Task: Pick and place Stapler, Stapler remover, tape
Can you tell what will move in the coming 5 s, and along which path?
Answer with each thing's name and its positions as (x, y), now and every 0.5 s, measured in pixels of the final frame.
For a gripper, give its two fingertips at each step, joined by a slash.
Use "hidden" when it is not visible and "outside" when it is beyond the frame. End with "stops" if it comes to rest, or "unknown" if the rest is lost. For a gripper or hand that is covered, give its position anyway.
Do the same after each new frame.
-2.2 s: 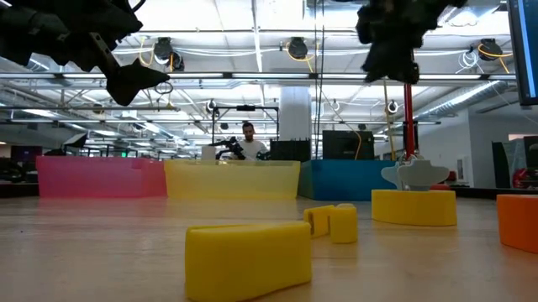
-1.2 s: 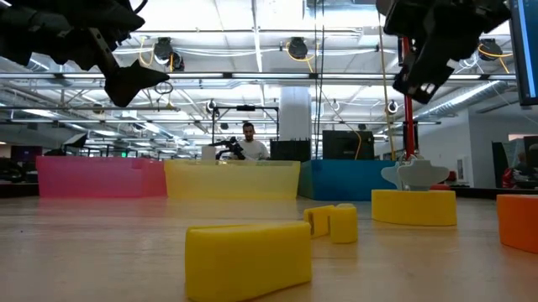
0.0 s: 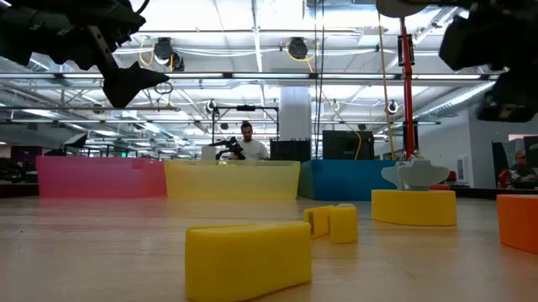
robot's left gripper: (168, 79)/(146, 24) (170, 77)/(145, 25) (169, 74)/(149, 16) (169, 75)/(150, 18) (169, 75)/(150, 18) (171, 58)/(140, 0) (150, 29)/outside (147, 73)/(114, 26) (144, 73)/(109, 23) (141, 82)/(106, 35) (137, 77)/(92, 30)
robot's right gripper: outside outside outside/(494, 21) outside outside outside outside outside outside/(518, 97) outside outside

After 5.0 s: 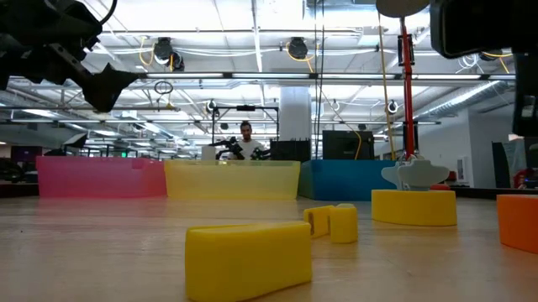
robot's left gripper: (137, 77)/(92, 30) (134, 85)/(89, 41) (132, 85)/(84, 40) (132, 85)/(84, 40) (132, 85)/(84, 39) (132, 85)/(85, 40) (132, 85)/(85, 39) (131, 89)/(84, 45) (134, 90)/(89, 48) stops

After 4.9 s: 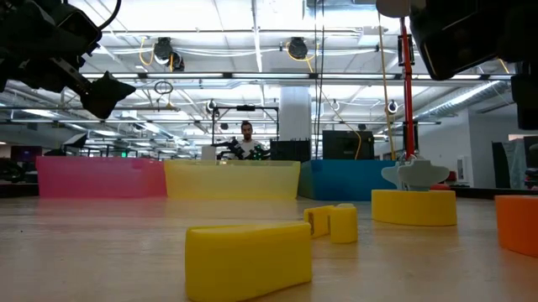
orange tape roll: (519, 225) (517, 225) (514, 224) (509, 224) stops

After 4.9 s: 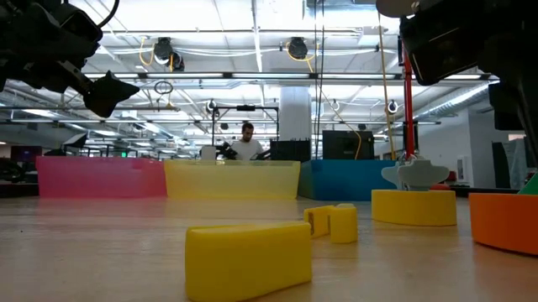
orange tape roll: (507, 222) (504, 224) (500, 226) (497, 227) (494, 227) (494, 227) (494, 227) (494, 227) (491, 226) (485, 224) (486, 223)
green staple remover: (533, 193) (527, 193) (521, 193) (515, 194) (510, 195) (510, 195) (510, 195) (509, 195) (501, 196) (483, 195) (403, 119)
robot's left gripper: (138, 90)/(97, 51) (138, 90)/(97, 51) (138, 91)/(97, 51) (139, 91)/(98, 52) (140, 88)/(104, 44) (142, 80)/(107, 33) (141, 81)/(107, 32) (141, 81)/(107, 32) (143, 83)/(111, 34) (146, 85)/(119, 39) (147, 84)/(118, 40)
robot's right gripper: outside outside (535, 177)/(535, 177) (518, 144)/(518, 144) outside/(524, 160) outside/(456, 146) outside/(460, 174) (525, 180)/(469, 178) (509, 210)/(468, 204) (487, 208)/(465, 204) (438, 107)/(424, 107)

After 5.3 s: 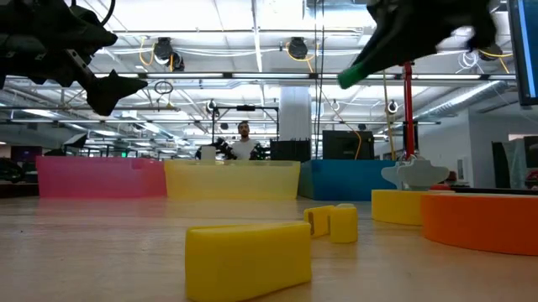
robot's left gripper: (147, 84)/(118, 40) (147, 84)/(119, 38) (148, 85)/(122, 41) (148, 86)/(122, 42) (148, 87)/(121, 44) (144, 101)/(118, 61) (140, 112)/(115, 74) (141, 113)/(118, 78) stops
robot's right gripper: (358, 76)/(355, 74) (377, 147)/(376, 146) (385, 176)/(384, 174) (381, 175)/(378, 169) (421, 119)/(421, 126) outside outside outside outside outside outside

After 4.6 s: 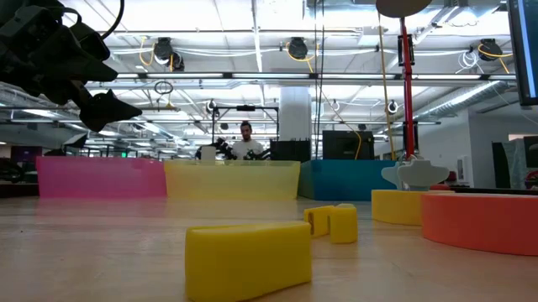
green stapler: hidden hidden hidden hidden hidden hidden hidden hidden (488, 46) (383, 96) hidden
robot's right gripper: outside outside outside outside outside outside outside outside (454, 31)/(452, 40) (381, 109)/(384, 110) (363, 152)/(366, 153)

